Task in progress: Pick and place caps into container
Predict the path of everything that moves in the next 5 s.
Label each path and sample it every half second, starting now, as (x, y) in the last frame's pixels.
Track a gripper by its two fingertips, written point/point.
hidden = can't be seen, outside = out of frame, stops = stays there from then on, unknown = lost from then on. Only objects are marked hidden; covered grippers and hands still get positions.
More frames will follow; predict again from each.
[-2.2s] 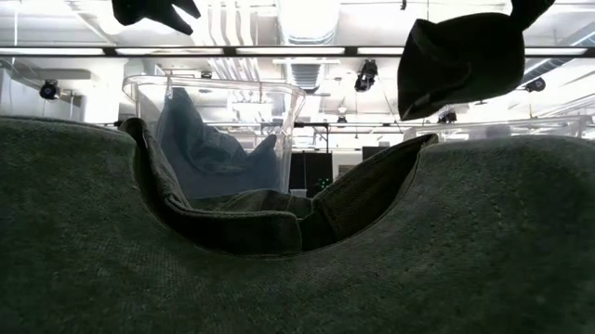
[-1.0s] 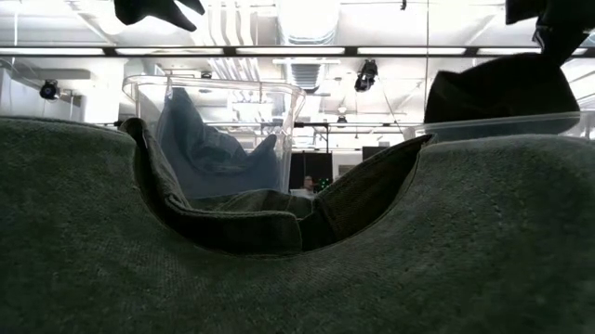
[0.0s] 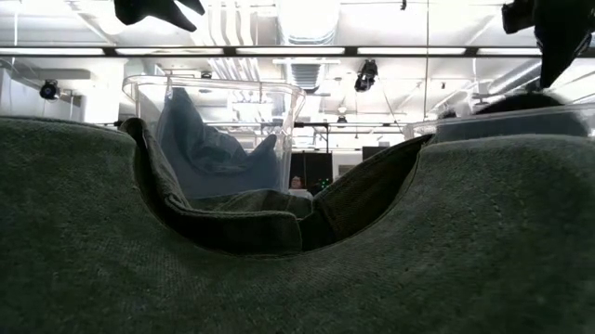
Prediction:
dark green cap: (509, 139) (509, 175) stops
dark green cap: (297, 232) (297, 232) (297, 232) (297, 232) (297, 232) (297, 232) (297, 232) (297, 232) (297, 232) (297, 231) (286, 154)
robot's left gripper: (194, 29)/(202, 16) (194, 29)/(202, 16) (194, 28)/(201, 14) outside outside outside (102, 9)/outside (85, 59)/(151, 20) (73, 141)/(147, 97) (41, 229)/(116, 190) (144, 215)/(149, 212)
robot's right gripper: (543, 85)/(543, 87) (528, 61)/(531, 66) outside outside outside outside outside outside stops

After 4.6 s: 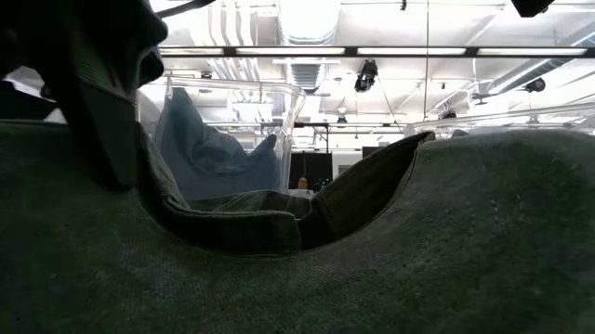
dark green cap: (297, 230) (284, 135) hidden hidden (394, 1) (389, 2) (390, 4) (399, 7) (421, 30) (446, 59) (471, 91)
robot's left gripper: (57, 235)/(123, 199) (154, 202)/(156, 201) outside outside outside outside outside outside outside outside outside
robot's right gripper: outside outside outside outside outside outside outside outside (438, 10)/(438, 10) (487, 39)/(487, 39) (496, 76)/(496, 76)

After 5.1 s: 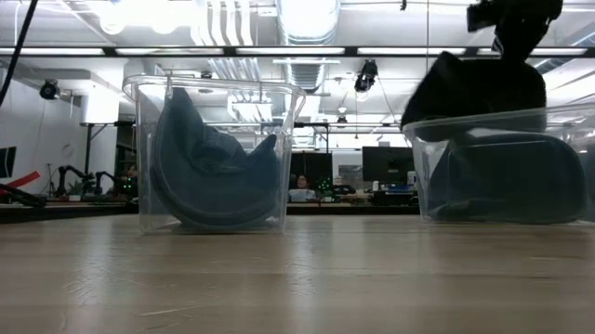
dark green cap: (477, 98) (501, 153) (500, 154) (504, 153) (504, 153) (500, 161) (498, 170) stops
robot's right gripper: (500, 83)/(500, 83) (522, 128)/(522, 128) (526, 131)/(522, 133) (504, 76)/(502, 79) (492, 73)/(492, 73) (484, 125)/(484, 125) (495, 165)/(495, 165) (488, 177)/(488, 177) (473, 138)/(473, 138) (483, 65)/(483, 65) outside

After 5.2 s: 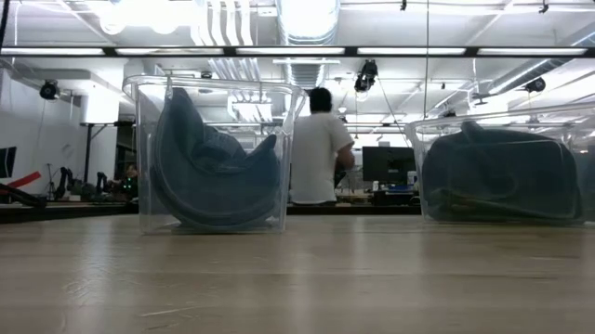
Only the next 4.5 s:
robot's left gripper: outside (189, 5)/outside (206, 38)/(204, 29) (179, 40)/(177, 31) (166, 49)/(165, 41) (164, 52)/(163, 44) (161, 50)/(159, 42) (159, 51)/(158, 44) (160, 57)/(159, 50) (160, 58)/(159, 51)
robot's right gripper: outside (566, 12)/(566, 12) (540, 17)/(540, 17) (504, 47)/(504, 47) (479, 40)/(479, 40) (473, 56)/(473, 56) (483, 31)/(483, 31) (481, 57)/(481, 57) (487, 45)/(487, 45) (487, 45)/(487, 45)

